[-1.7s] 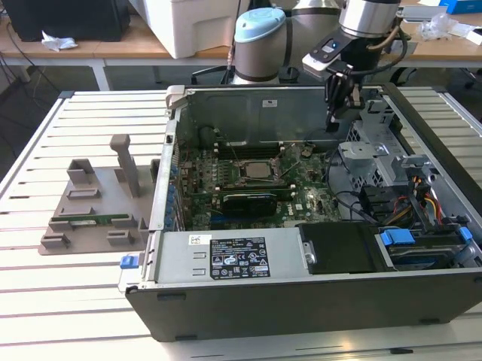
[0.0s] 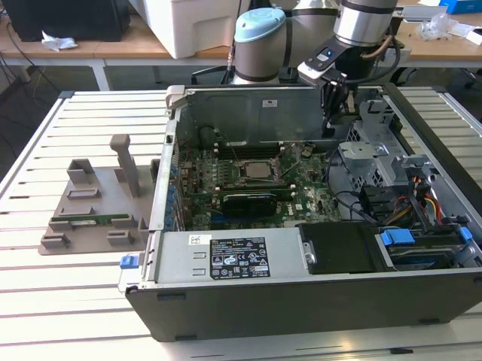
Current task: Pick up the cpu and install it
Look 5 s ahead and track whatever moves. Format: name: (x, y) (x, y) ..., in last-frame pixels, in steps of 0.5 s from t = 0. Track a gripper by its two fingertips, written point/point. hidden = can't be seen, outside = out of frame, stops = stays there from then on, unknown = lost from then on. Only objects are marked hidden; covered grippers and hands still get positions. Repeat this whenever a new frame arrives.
metal CPU socket lever: (289, 169) (289, 169) (289, 169) (289, 169) (289, 169) (284, 159) (280, 153) (278, 153) (276, 153) stops
gripper: (325, 137)/(325, 136) (325, 140)/(324, 139) (318, 142)/(318, 141) (315, 147)/(315, 147) (309, 151)/(309, 150) (304, 151)/(304, 151) (297, 151)/(297, 151) (294, 151)/(294, 151) (291, 151)/(291, 151) (288, 152)/(288, 151) (285, 152)/(285, 152)

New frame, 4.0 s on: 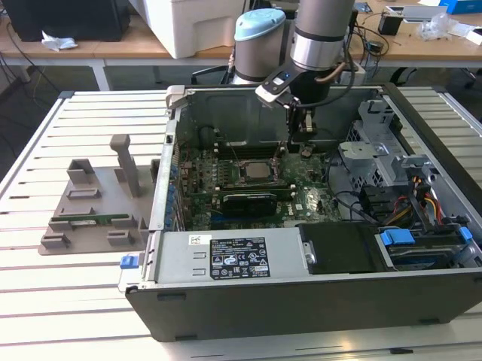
metal CPU socket lever: (276, 153) (275, 153) (274, 154) (272, 154) (268, 157) (264, 160) (260, 163) (257, 166) (256, 169) stops
gripper: (291, 151)/(291, 151) (288, 152)/(288, 151) (285, 152)/(285, 152) (282, 152)/(282, 152) (274, 155)/(274, 155) (259, 160)/(259, 160) (254, 161)/(254, 161) (249, 163)/(249, 163) (244, 166)/(244, 166) (242, 168)/(242, 168) (242, 169)/(242, 169)

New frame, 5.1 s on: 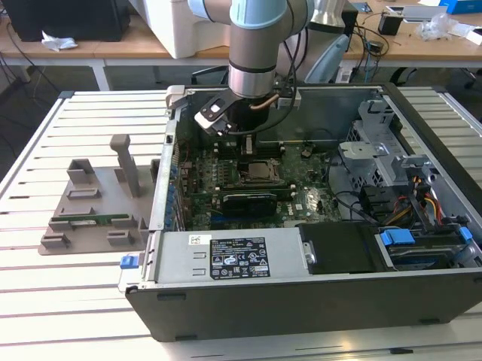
gripper: (242, 169)/(242, 169) (244, 169)/(244, 169) (248, 168)/(248, 168) (254, 166)/(254, 165) (263, 165)/(263, 165) (263, 160)/(263, 160) (264, 152)/(264, 152) (264, 148)/(264, 148) (265, 144)/(265, 144) (265, 140)/(265, 140) (266, 133)/(266, 133)

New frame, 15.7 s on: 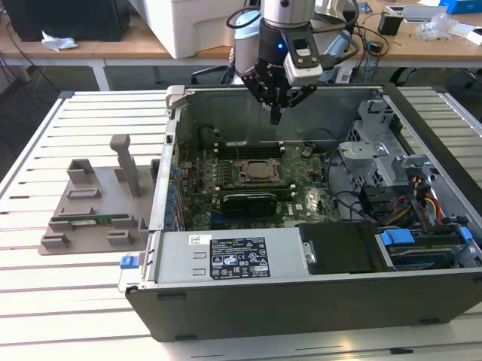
gripper: (274, 122)/(274, 122) (274, 122)/(274, 122) (274, 122)/(274, 122) (274, 122)/(274, 122) (274, 122)/(274, 122) (275, 124)/(274, 124) (275, 125)/(275, 125) (275, 125)/(275, 125) (269, 125)/(268, 125) (249, 127)/(249, 127) (246, 127)/(246, 127)

